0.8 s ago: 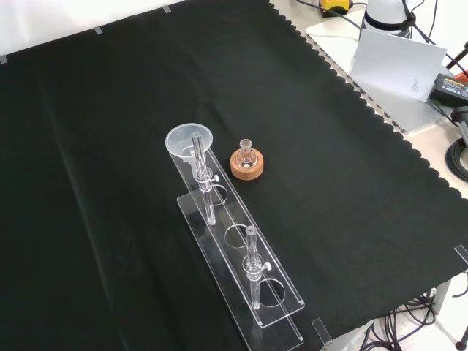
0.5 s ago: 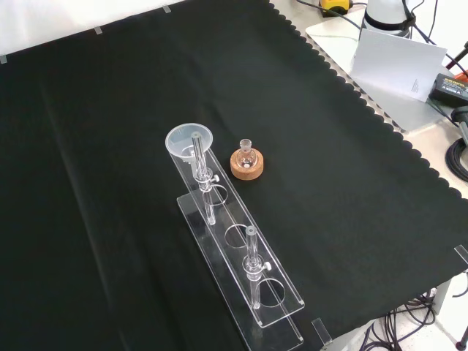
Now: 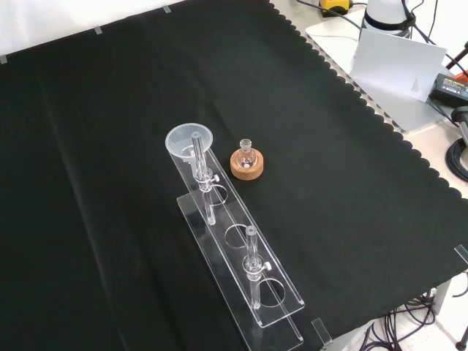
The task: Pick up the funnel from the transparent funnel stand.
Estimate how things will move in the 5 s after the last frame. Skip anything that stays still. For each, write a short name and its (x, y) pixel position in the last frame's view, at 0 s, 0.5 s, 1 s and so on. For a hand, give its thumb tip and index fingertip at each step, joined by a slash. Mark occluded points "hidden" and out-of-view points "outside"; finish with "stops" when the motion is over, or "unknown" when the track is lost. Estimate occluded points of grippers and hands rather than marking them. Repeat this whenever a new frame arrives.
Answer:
five-fingered robot hand: outside outside (237, 39)/(176, 29) (280, 71)/(214, 67) (284, 95)/(216, 92) (254, 101)/(184, 96) (260, 112)/(178, 106) (252, 104)/(173, 99) (246, 109)/(168, 106) (241, 118)/(163, 118) (233, 135)/(159, 137)

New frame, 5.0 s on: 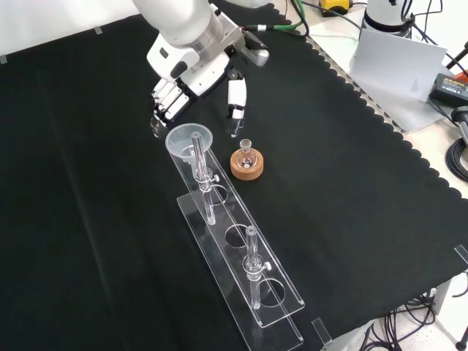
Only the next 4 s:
translucent plastic funnel: (189, 144) (189, 144) (189, 144) (189, 144) (189, 144) (190, 143) (195, 140) (196, 124) (208, 98)
five-fingered robot hand: (233, 135)/(159, 137) (231, 146)/(156, 151) (231, 148)/(157, 156) (232, 150)/(158, 161) (229, 152)/(159, 164) (225, 149)/(161, 162) (224, 146)/(164, 156) (225, 132)/(163, 138) (235, 109)/(173, 110)

